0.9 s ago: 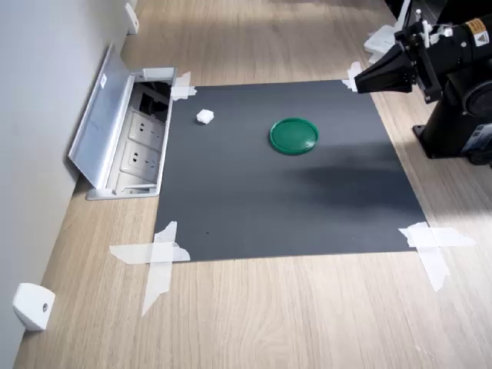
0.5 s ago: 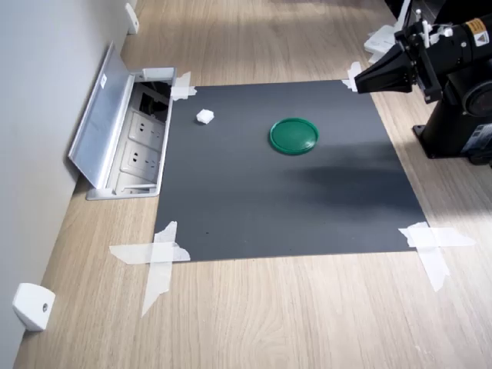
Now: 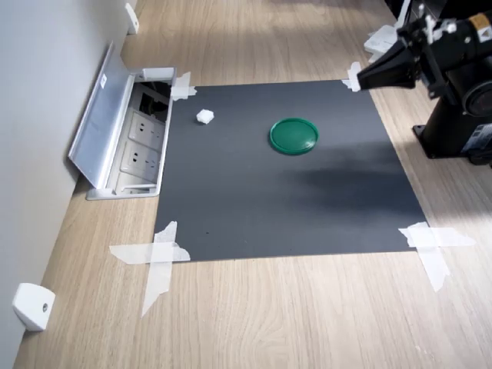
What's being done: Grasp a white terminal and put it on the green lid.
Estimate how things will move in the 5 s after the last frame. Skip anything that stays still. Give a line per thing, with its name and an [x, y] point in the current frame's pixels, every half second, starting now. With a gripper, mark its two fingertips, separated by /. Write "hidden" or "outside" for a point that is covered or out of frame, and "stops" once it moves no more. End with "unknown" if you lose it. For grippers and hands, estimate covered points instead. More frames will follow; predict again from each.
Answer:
white terminal block: [205, 116] [205, 116] [205, 116] [205, 116] [205, 116] [205, 116] [205, 116] [205, 116] [206, 116] [209, 97] [260, 84]
black robot gripper: [357, 75]/[361, 88] [327, 32]/[333, 44] [264, 47]/[273, 52] [220, 26]/[230, 31] [209, 49]/[225, 57] [201, 70]/[222, 80] [193, 91]/[219, 104] [188, 107]/[217, 121] [194, 114]/[215, 125] [204, 96]/[217, 105] [252, 83]/[268, 91]

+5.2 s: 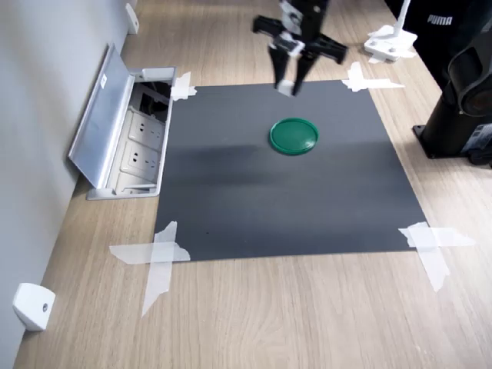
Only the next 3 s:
white terminal block: [286, 88] [298, 112] [300, 128] stops
black robot gripper: [278, 87]/[294, 95] [290, 111]/[305, 119] [292, 128]/[307, 135] [282, 122]/[311, 136] [305, 98]/[327, 113] [331, 74]/[344, 88] [357, 49]/[360, 63]

